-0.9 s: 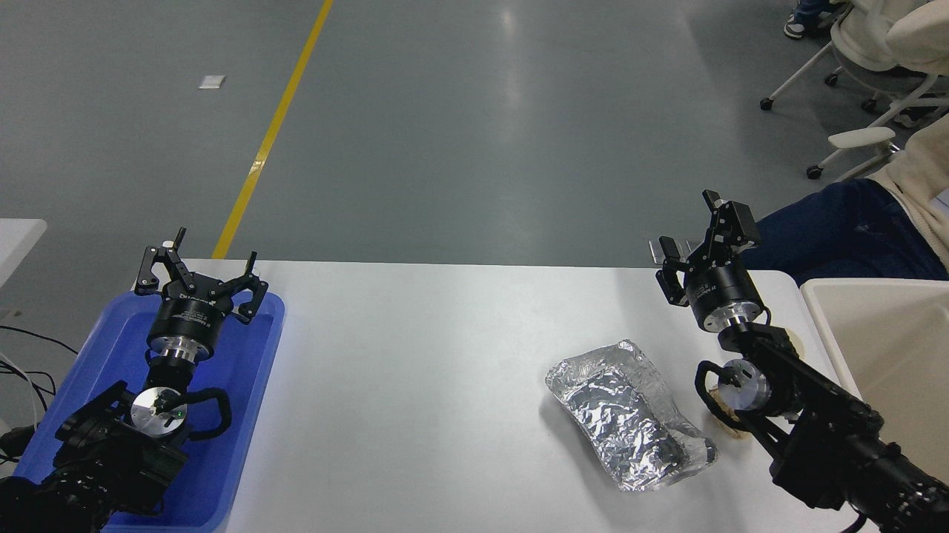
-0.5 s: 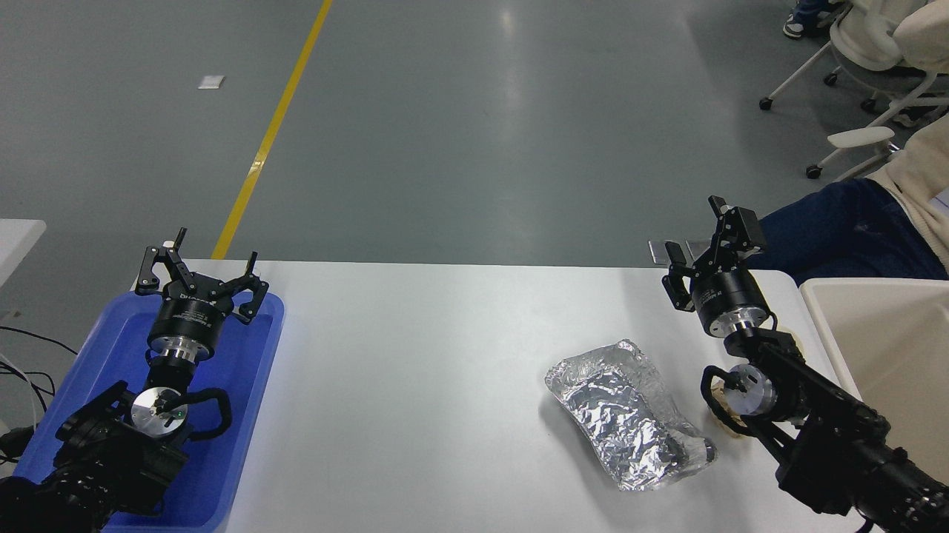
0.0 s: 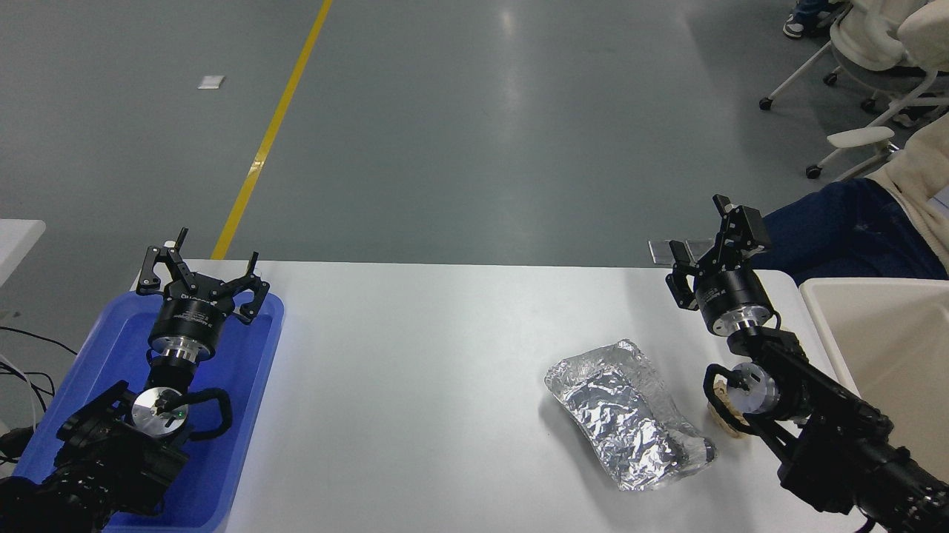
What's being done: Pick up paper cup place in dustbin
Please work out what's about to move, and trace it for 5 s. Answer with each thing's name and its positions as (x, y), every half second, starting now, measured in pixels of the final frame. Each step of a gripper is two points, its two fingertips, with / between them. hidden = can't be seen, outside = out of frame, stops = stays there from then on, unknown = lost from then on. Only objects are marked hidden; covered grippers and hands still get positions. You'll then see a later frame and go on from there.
robot's right gripper: (711, 195)/(671, 237) (731, 196)/(690, 238) (752, 197)/(735, 245) (732, 228)/(771, 257) (801, 293)/(869, 314) (828, 281)/(907, 279) (806, 271)/(884, 268) (779, 300)/(845, 305) (770, 341)/(829, 345) (790, 358)/(800, 360) (792, 375)/(792, 375)

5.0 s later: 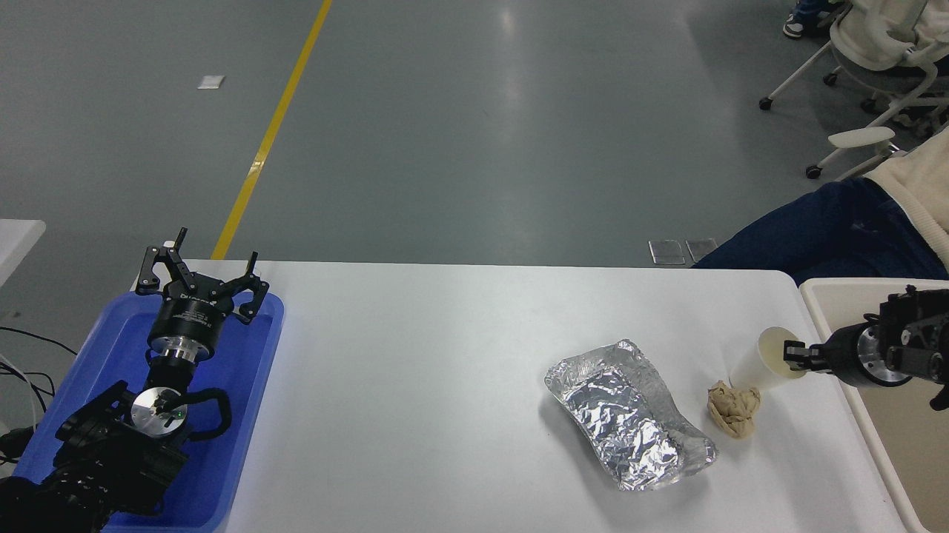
white paper cup: (770, 360) (775, 360) (818, 310) (870, 237) (908, 220) hidden hidden hidden hidden hidden hidden
robot's right gripper: (792, 376)/(792, 376) (802, 365)/(802, 365) (854, 309)/(854, 309) (928, 226)/(928, 226) outside outside outside outside outside outside outside

